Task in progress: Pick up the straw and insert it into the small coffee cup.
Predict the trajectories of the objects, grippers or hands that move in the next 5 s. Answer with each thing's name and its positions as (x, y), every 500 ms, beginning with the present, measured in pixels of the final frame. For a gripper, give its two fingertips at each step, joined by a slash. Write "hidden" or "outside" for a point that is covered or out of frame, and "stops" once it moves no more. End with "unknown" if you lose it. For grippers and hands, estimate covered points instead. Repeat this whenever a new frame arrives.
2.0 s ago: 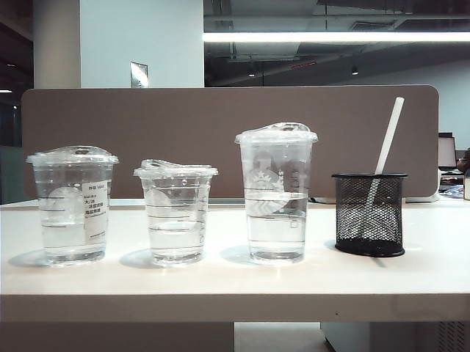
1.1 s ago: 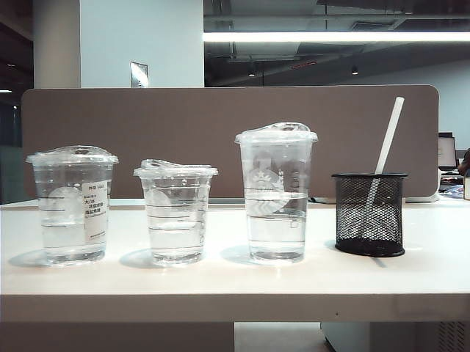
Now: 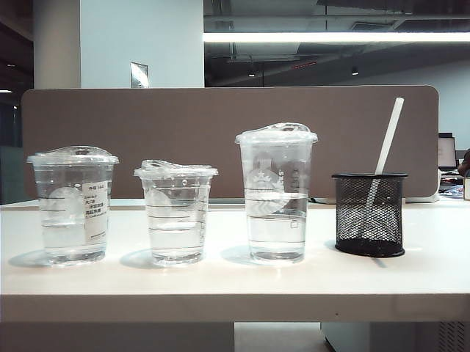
white straw: (379, 172) (379, 172) (379, 172) (379, 172) (379, 172) (379, 172) (379, 172) (375, 170) (372, 168) (370, 163) (363, 144)
black mesh pen holder: (369, 214) (369, 214) (369, 214) (369, 214) (369, 214) (369, 214) (369, 214) (365, 214) (360, 214) (355, 213) (352, 213)
robot's right gripper: outside outside outside outside (461, 130)/(463, 130) (446, 164)/(454, 168) (391, 142)/(424, 153) (369, 146)/(397, 153) (360, 166)/(373, 169) (366, 161)/(374, 162) (360, 141)/(367, 142)

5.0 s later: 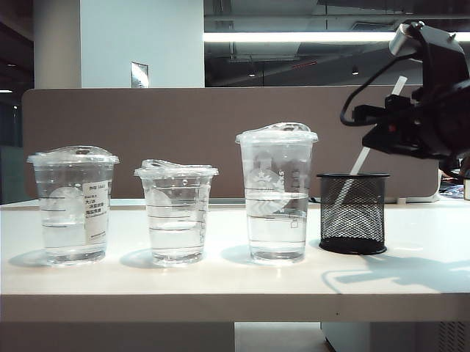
white straw: (363, 151) (352, 61) (266, 5) (188, 31) (181, 63) (172, 81) (167, 114) (158, 163) stops
robot's right gripper: (360, 145)/(368, 146) (357, 32)/(364, 33) outside outside (182, 18)/(189, 21) (171, 29)/(178, 33) (145, 50)/(182, 64) outside outside outside outside

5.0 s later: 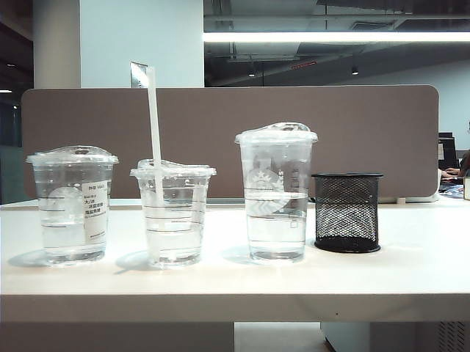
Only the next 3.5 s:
robot's right gripper: outside (432, 63)/(433, 65) (435, 146)/(437, 147) outside outside stops

